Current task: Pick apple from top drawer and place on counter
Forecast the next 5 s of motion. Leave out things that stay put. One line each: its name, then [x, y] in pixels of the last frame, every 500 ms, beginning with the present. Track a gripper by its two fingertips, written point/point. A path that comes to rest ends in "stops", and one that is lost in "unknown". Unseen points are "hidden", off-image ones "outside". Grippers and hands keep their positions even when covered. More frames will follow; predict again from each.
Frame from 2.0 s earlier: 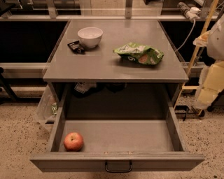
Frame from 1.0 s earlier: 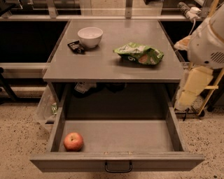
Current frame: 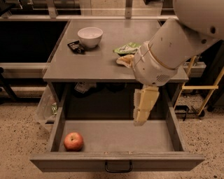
robot gripper: [117, 61]/[138, 124] [106, 69]/[128, 126] [94, 76]/[118, 127] [82, 84]/[108, 129] [69, 93]/[99, 134] [70, 95]/[99, 135] [72, 100]/[102, 139] [70, 108]/[99, 146] [64, 116]/[94, 151] [66, 121]/[92, 152] [67, 124]/[89, 153]

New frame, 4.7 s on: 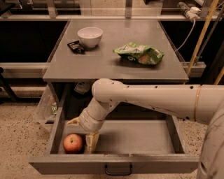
red apple: [73, 144] [73, 144] [73, 144] [72, 143] [71, 143] [72, 143] [74, 142] [77, 137] [81, 130] [83, 120] [83, 105]
robot gripper: [67, 123]/[90, 153] [66, 125]/[88, 153] [65, 128]/[86, 153] [64, 131]/[83, 153] [63, 134]/[78, 151] [64, 135]/[79, 152] [66, 133]/[81, 151] [69, 127]/[84, 148] [73, 120]/[87, 142] [75, 109]/[89, 132] [75, 94]/[90, 118]

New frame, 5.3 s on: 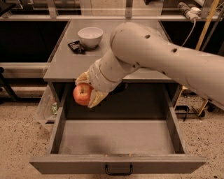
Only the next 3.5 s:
red apple: [84, 94] [88, 79] [95, 70] [98, 65] [100, 63] stops
robot gripper: [76, 83]/[90, 107] [82, 67]/[93, 92] [90, 58]/[98, 82] [95, 53]/[99, 77] [98, 51]/[101, 74] [98, 51]/[101, 74] [98, 51]/[101, 74] [101, 38]/[109, 84]

